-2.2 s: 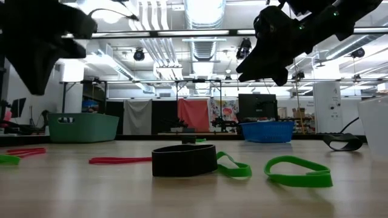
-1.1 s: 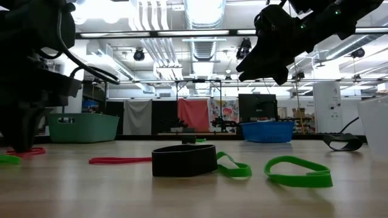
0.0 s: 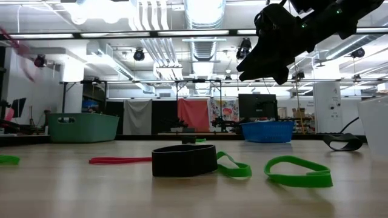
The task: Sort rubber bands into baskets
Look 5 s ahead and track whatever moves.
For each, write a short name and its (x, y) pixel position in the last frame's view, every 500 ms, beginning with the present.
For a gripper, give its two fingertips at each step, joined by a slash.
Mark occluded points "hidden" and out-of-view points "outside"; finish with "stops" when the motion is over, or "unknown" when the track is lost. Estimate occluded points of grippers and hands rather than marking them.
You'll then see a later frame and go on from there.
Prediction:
wide black rubber band: (343, 142) (343, 142) (343, 142) (343, 142) (343, 142) (343, 142) (343, 142) (343, 142) (343, 142) (345, 142) (233, 65)
robot's left gripper: outside outside outside outside outside (141, 53)/(134, 51) (145, 58)/(143, 57) (151, 59)/(149, 59) (156, 70)/(154, 69) (159, 67)/(158, 66) (176, 34)/(173, 30)
robot's right gripper: (238, 70)/(240, 77) (238, 70)/(239, 77) (237, 70)/(239, 77) (237, 70)/(240, 77) (237, 66)/(239, 74) (274, 89)/(277, 92) (331, 104)/(325, 104) (346, 132)/(336, 129) (341, 139)/(330, 136) (342, 142)/(338, 141) (232, 72)/(231, 72)

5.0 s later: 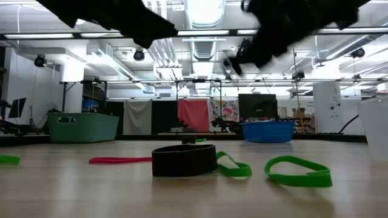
wide black rubber band: (233, 65) (213, 51) (193, 38) (177, 36) (137, 67) (97, 87) hidden hidden hidden hidden hidden
robot's left gripper: (176, 34)/(173, 30) (186, 41)/(180, 32) (188, 45)/(186, 43) (182, 51)/(182, 51) (135, 76)/(135, 76) (94, 95)/(94, 95) (89, 95)/(92, 98) (93, 94)/(99, 98) (132, 77)/(126, 73) (137, 91)/(126, 87) (150, 113)/(136, 112)
robot's right gripper: (232, 72)/(231, 72) (188, 21)/(188, 21) (179, 22)/(179, 22) (185, 25)/(186, 28) (191, 32)/(196, 39) (189, 43)/(194, 49) (190, 45)/(195, 51) (191, 49)/(196, 55) (200, 64)/(204, 69) (245, 68)/(244, 76) (289, 53)/(279, 66)

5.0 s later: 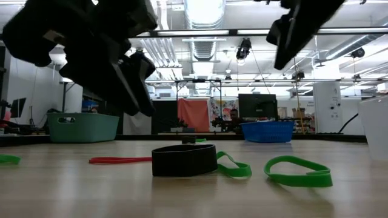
green rubber band: (233, 165) (233, 165) (232, 166) (233, 155) (289, 91) (378, 46) hidden hidden hidden hidden hidden
robot's left gripper: (150, 113)/(136, 112) (158, 104)/(149, 105) (154, 95)/(148, 98) (156, 84)/(152, 88) (142, 42)/(136, 41) (133, 21)/(126, 19) (133, 23)/(125, 22) (132, 25)/(125, 23) (106, 38)/(92, 26) (67, 115)/(40, 112) (26, 157)/outside
robot's right gripper: (289, 53)/(279, 66) (255, 115)/(248, 116) (222, 156)/(219, 151) (222, 167)/(221, 166) (282, 61)/(282, 61) (383, 54)/(383, 54) outside outside (357, 65)/(348, 69) (313, 56)/(307, 59) (313, 53)/(306, 58)

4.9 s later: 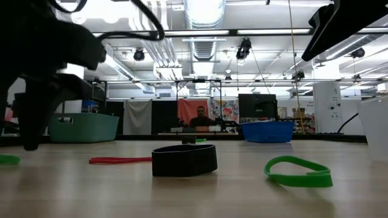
green rubber band: (8, 160) (11, 160) (66, 125) (140, 46) (187, 15) (219, 18) (250, 21) (276, 23) hidden hidden hidden
robot's left gripper: (28, 148)/outside (26, 166)/(1, 172) (76, 115)/(76, 115) (143, 38)/(143, 38) (184, 0)/(184, 0) (213, 12)/(213, 12) (215, 15)/(215, 15) (210, 22)/(209, 13) (196, 44)/(197, 38) (187, 72)/(192, 68) (182, 117)/(188, 119)
robot's right gripper: (313, 53)/(306, 58) (313, 53)/(305, 57) (304, 51)/(299, 55) (276, 57)/(276, 57) (219, 5)/(221, 12) (207, 27)/(210, 34) (216, 32)/(216, 32) (308, 26)/(308, 26) outside (343, 42)/(333, 55) (307, 32)/(300, 43)

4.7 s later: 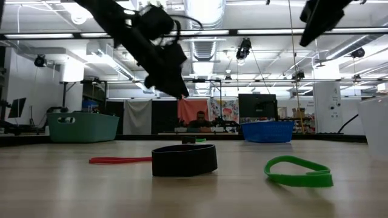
wide black rubber band: (189, 140) (188, 140) (187, 139) (150, 114) (113, 89) (99, 102) hidden hidden hidden hidden hidden
robot's left gripper: (182, 97)/(187, 95) (186, 125)/(192, 127) (186, 141)/(191, 144) (176, 127)/(176, 127) (117, 93)/(117, 93) (95, 104)/(95, 104) (92, 107)/(97, 108) (121, 92)/(126, 91) (133, 64)/(135, 61) (133, 62)/(135, 59) (130, 59)/(134, 57)
robot's right gripper: (313, 32)/(305, 44) (311, 42)/(304, 51) (310, 42)/(304, 52) (310, 42)/(303, 51) (300, 47)/(294, 53) (296, 48)/(289, 55) (291, 43)/(285, 51) (272, 45)/(272, 53) (233, 63)/(239, 68) (207, 85)/(213, 86) (191, 114)/(198, 114)

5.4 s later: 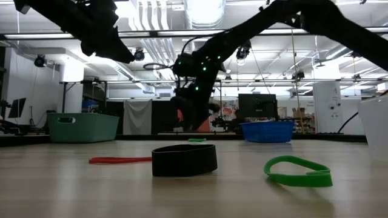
green rubber band: (197, 140) (197, 140) (197, 140) (197, 140) (197, 140) (198, 137) (205, 120) (210, 107) hidden hidden hidden
robot's left gripper: (130, 61)/(134, 60) (129, 63)/(133, 61) (130, 62)/(133, 61) (130, 62)/(134, 61) (132, 70)/(135, 70) (133, 73)/(136, 73) (133, 73)/(136, 73) (133, 73)/(136, 73) (133, 73)/(137, 72) (139, 66)/(143, 64) (147, 60)/(148, 55)
robot's right gripper: (188, 129)/(195, 128) (195, 143)/(197, 143) (197, 127)/(197, 127) (197, 99)/(197, 99) (206, 132)/(208, 132) (201, 142)/(207, 142) (203, 138)/(203, 138) (224, 95)/(224, 95) (350, 53)/(350, 53) outside outside

